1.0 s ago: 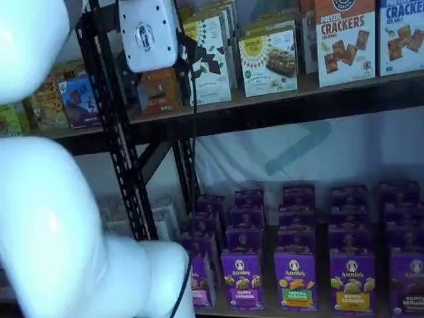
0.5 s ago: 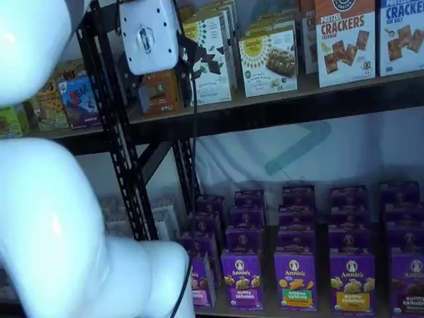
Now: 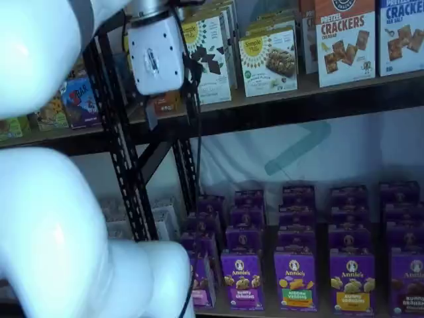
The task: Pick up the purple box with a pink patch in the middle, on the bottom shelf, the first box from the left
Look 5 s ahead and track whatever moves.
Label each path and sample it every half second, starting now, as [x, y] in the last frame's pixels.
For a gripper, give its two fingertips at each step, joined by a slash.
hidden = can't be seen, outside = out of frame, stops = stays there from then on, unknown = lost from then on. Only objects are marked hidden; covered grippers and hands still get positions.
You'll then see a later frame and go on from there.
gripper: [154, 125]/[191, 120] [160, 150]/[195, 148] [171, 172]/[204, 170] [181, 192]/[213, 190] [188, 211]/[219, 210] [194, 225]/[223, 224] [196, 231]/[224, 229] [193, 241]/[220, 240] [190, 249]/[216, 249] [191, 254]/[216, 253] [193, 259]/[217, 258]

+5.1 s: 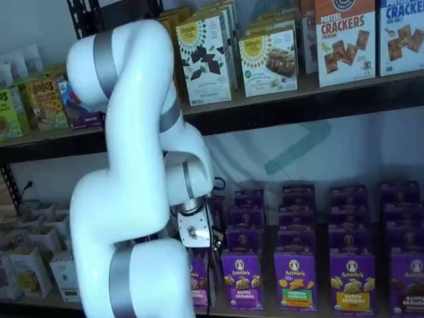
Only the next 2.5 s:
gripper: [193, 258]/[217, 258] [193, 257]/[216, 257] [193, 252]/[216, 252] [192, 248]/[214, 249] [191, 247]/[213, 247] [190, 246]/[212, 247]

